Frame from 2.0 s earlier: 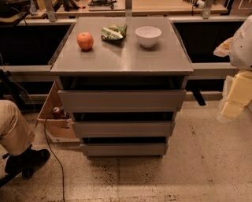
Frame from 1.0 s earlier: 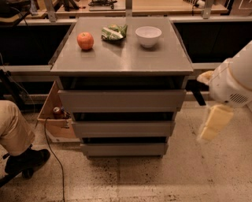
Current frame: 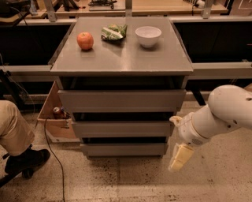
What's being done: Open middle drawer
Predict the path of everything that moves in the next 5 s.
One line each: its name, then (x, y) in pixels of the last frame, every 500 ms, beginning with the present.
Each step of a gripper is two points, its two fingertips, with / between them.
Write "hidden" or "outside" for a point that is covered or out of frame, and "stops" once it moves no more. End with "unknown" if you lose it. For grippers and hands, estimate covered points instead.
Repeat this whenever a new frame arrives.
robot gripper: (170, 119)/(172, 170) (163, 122)/(161, 167) (157, 124)/(150, 165) (150, 125)/(141, 162) (146, 123)/(135, 158) (143, 122)/(130, 155) (143, 122)/(126, 152) (144, 119)/(126, 148) (145, 116)/(126, 144) (144, 115)/(125, 140) (143, 116)/(125, 138)

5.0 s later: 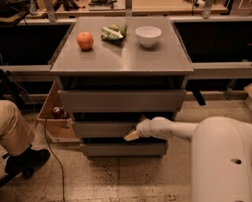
grey drawer: (124, 126) (124, 127) (124, 128) (124, 130) (123, 132) (123, 134) (123, 138) (123, 137) (123, 138) stops
robot gripper: (143, 116)/(125, 138) (141, 118)/(124, 142) (140, 120)/(124, 146) (138, 123)/(124, 151) (138, 128)/(123, 159) (135, 132)/(125, 152) (129, 143)/(126, 151) (129, 142)/(126, 150) (129, 142)/(126, 157) (131, 139)/(125, 166) (130, 142)/(126, 165)

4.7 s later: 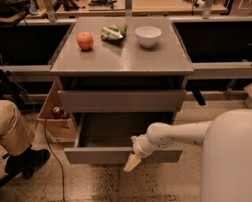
robot gripper: (132, 138)/(126, 170) (130, 144)/(126, 162) (130, 143)/(127, 162) (132, 138)/(128, 167) (134, 133)/(129, 171) (137, 133)/(133, 162) (140, 132)/(138, 152) (140, 136)/(139, 143) (139, 137)/(140, 140) (135, 136)/(136, 138) (134, 137)/(134, 139)

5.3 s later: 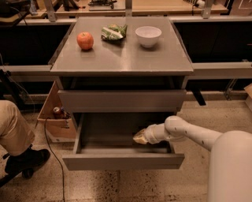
grey drawer: (124, 143) (124, 143) (124, 143) (124, 145) (124, 148) (124, 151) (124, 154) stops
robot gripper: (133, 137)/(134, 139) (131, 142)/(132, 144) (130, 146)/(131, 148) (131, 153)/(132, 155) (132, 159)/(133, 162) (133, 165)/(134, 167) (135, 169)/(137, 171) (137, 166)/(139, 169) (138, 166)/(139, 169) (138, 166)/(140, 169) (139, 170)/(141, 172)

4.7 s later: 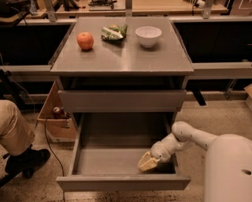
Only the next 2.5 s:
robot gripper: (138, 166)/(140, 169) (139, 171)/(141, 174) (139, 173)/(141, 176) (143, 170)/(145, 173) (157, 158)/(158, 161) (166, 150)/(168, 153)

